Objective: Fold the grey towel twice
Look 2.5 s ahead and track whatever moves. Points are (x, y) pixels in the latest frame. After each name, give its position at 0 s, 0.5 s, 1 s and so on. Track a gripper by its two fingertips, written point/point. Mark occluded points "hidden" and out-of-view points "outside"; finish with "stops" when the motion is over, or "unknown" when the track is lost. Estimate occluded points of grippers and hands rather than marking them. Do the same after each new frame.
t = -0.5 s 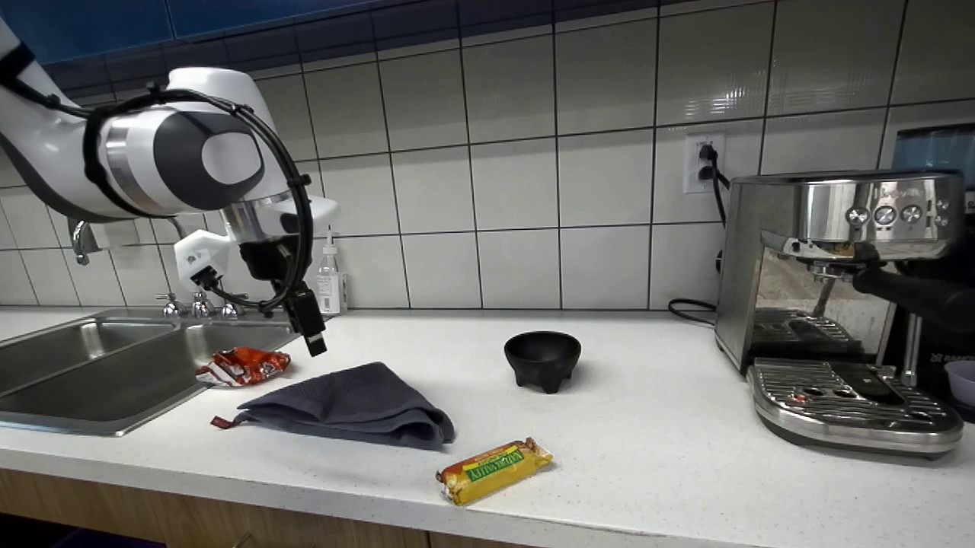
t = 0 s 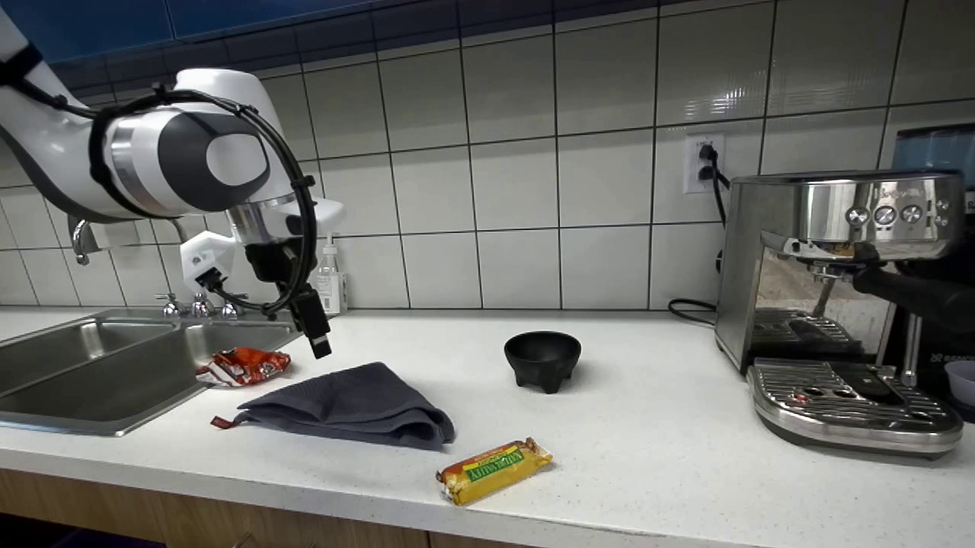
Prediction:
gripper: (324, 353)/(304, 331) (339, 360)/(316, 337) (356, 359)/(328, 338) (363, 355)/(329, 335) (368, 351)/(327, 333) (367, 341)/(319, 325)

